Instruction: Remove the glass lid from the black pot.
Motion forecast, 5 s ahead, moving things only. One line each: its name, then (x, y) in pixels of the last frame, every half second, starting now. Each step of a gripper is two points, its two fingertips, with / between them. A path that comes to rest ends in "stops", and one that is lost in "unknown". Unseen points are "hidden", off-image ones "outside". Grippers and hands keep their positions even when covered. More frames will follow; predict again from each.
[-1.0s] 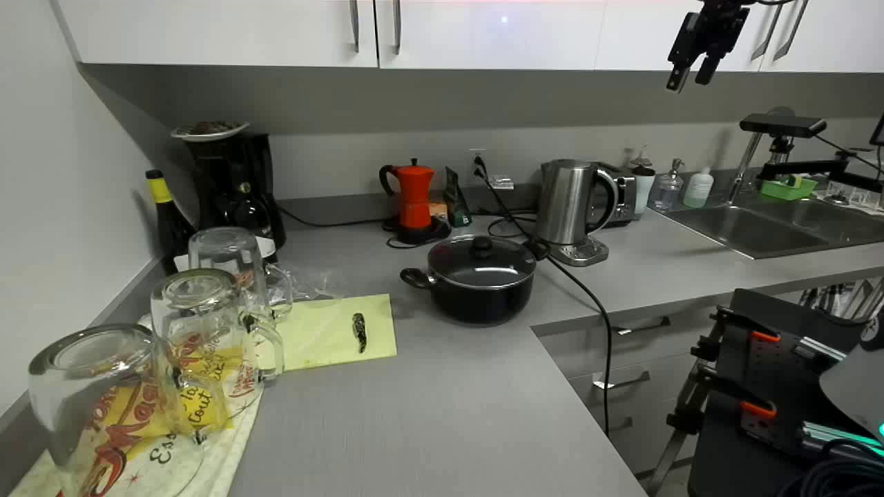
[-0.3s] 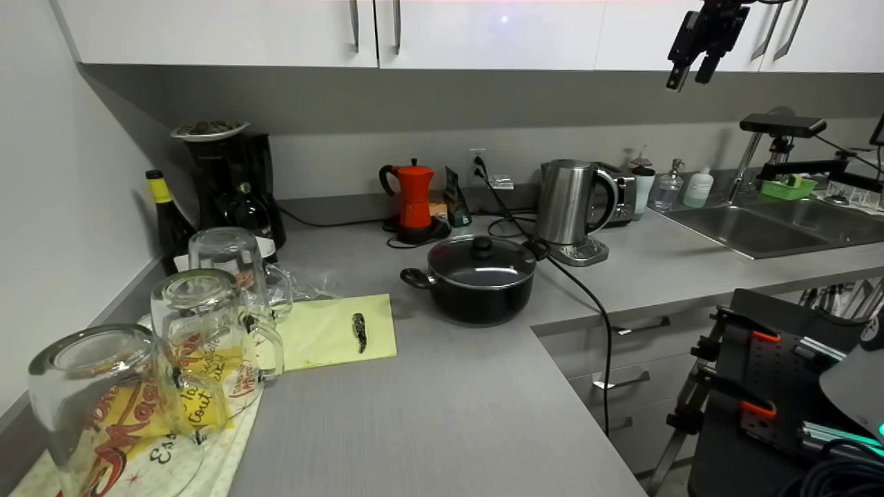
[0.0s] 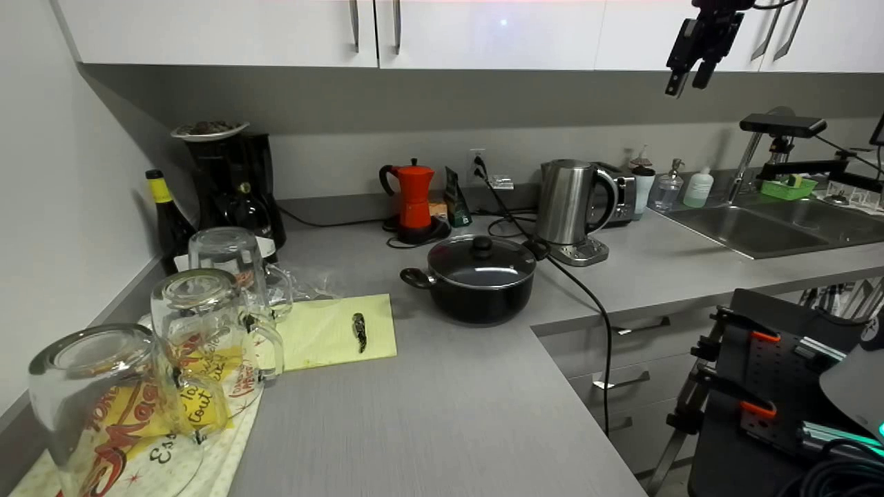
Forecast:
glass lid with black knob: (481, 261) (481, 261) (481, 261) (481, 261) (481, 261) (481, 261) (481, 261) (481, 261) (481, 261) (481, 261) (477, 240)
gripper: (696, 87)/(670, 98) (649, 100)/(630, 111) (586, 119)/(572, 132) (541, 151)/(531, 166) (516, 182)/(510, 199) (503, 206)/(500, 223) (491, 222)/(492, 240) (485, 232)/(490, 249) (483, 236)/(488, 250) (481, 240)/(484, 248) (478, 221)/(481, 230)

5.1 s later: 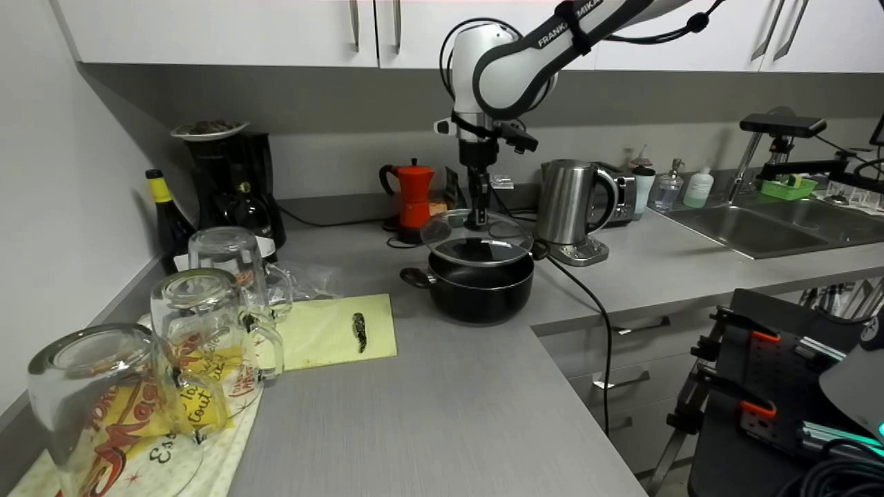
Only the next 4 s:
glass lid with black knob: (477, 237) (478, 226) (505, 253) (547, 307) (561, 352) (559, 391) (550, 414) (539, 428) (528, 442)
gripper: (477, 216)/(481, 225) (477, 197)/(484, 207) (494, 218)/(508, 229) (535, 278)/(557, 288) (552, 326)/(580, 335) (539, 358)/(570, 367) (545, 397)/(576, 402) (536, 416)/(568, 419) (511, 417)/(542, 420)

